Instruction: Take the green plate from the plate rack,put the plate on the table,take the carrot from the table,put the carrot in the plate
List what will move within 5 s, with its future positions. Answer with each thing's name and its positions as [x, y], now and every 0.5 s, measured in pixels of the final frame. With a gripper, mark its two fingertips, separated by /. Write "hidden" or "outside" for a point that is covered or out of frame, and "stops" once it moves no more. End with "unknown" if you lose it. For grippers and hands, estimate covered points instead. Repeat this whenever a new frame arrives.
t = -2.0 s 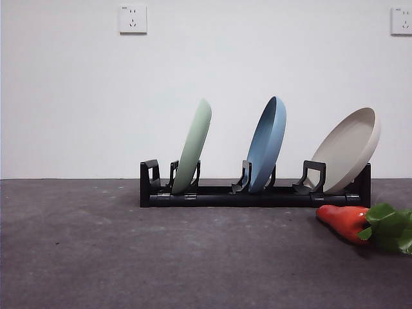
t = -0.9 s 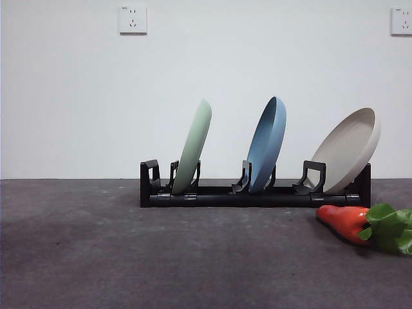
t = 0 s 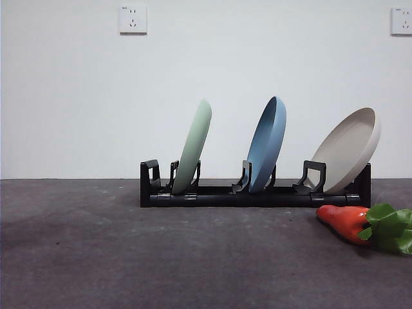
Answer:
green plate: [192, 146] [192, 146] [192, 146] [192, 146] [192, 146] [192, 146] [192, 146] [193, 146] [191, 121] [184, 74] [169, 28]
left gripper: outside outside [133, 9]/[169, 2] [165, 78]/[203, 58] [176, 117]/[215, 103] [180, 121]/[216, 113] [193, 119]/[207, 117] [202, 119]/[206, 119] [202, 92]/[207, 93] [202, 55]/[207, 56] outside

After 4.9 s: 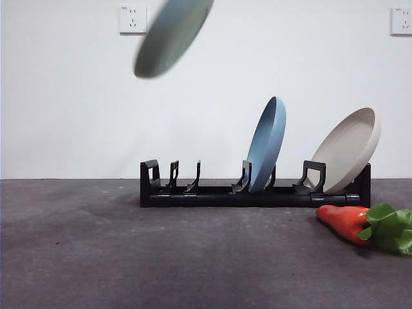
green plate: [175, 29] [148, 25] [154, 133] [162, 212] [169, 232] stops
orange carrot with green leaves: [368, 227] [368, 227] [368, 227] [368, 227] [368, 227] [368, 227] [368, 227] [368, 227] [367, 227] [354, 208] [283, 133]
left gripper: outside outside outside [180, 213]/[183, 222] [182, 248]/[192, 269] [187, 181]/[212, 211] [203, 99]/[233, 118] outside outside outside outside
right gripper: outside outside outside outside outside outside outside [344, 159]/[404, 159] [333, 230]/[389, 222] [331, 204]/[361, 199] [260, 121]/[290, 120]

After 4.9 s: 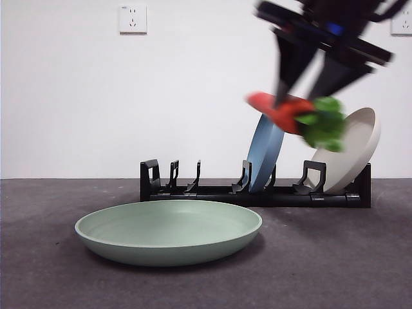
orange carrot with green leaves: [299, 120] [224, 183] [180, 224] [188, 226] stops
right gripper: [276, 108]/[306, 107] [197, 176]/[228, 172] [141, 219]/[191, 213] [143, 146]/[223, 157] [164, 35]/[240, 75] outside outside outside outside outside outside

